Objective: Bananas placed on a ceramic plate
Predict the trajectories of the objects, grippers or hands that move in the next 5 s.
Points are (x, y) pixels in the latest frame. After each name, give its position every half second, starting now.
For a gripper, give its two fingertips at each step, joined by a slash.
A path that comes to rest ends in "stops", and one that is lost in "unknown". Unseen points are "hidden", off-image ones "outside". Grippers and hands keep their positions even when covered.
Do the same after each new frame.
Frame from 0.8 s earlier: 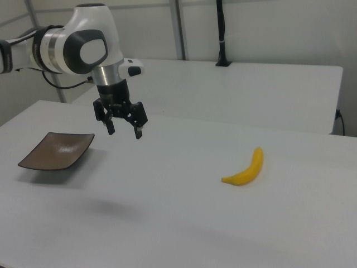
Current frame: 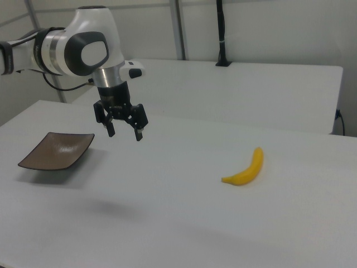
yellow banana: (249, 171) (249, 171) (249, 171) (249, 171) (249, 171) (249, 171) (249, 171) (249, 171) (249, 171) (249, 169) (251, 163)
gripper: (140, 138)/(115, 135) (139, 139)/(115, 136) (139, 140)/(115, 136) (145, 132)/(121, 129) (170, 128)/(146, 124) (203, 135)/(181, 129) (241, 154)/(220, 144) (253, 164)/(234, 153) (259, 173)/(240, 161) (259, 175)/(244, 165) (256, 172)/(250, 167)

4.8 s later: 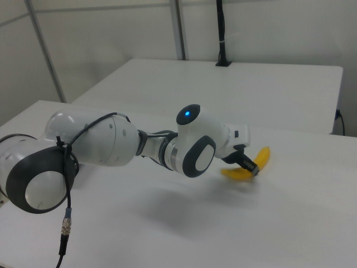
yellow banana: (250, 168) (252, 157) (240, 147) (199, 140) (158, 133) (117, 128) (80, 127) (68, 143) (59, 154) (56, 156) (55, 156)
gripper: (257, 172)/(250, 167) (259, 164)/(253, 159) (254, 157)/(248, 153) (223, 149)/(216, 146) (171, 138)/(165, 135) (133, 132)/(127, 129) (87, 130)/(81, 126) (60, 131)/(54, 128) (64, 132)/(47, 125) (86, 138)/(64, 137) (119, 133)/(94, 135)

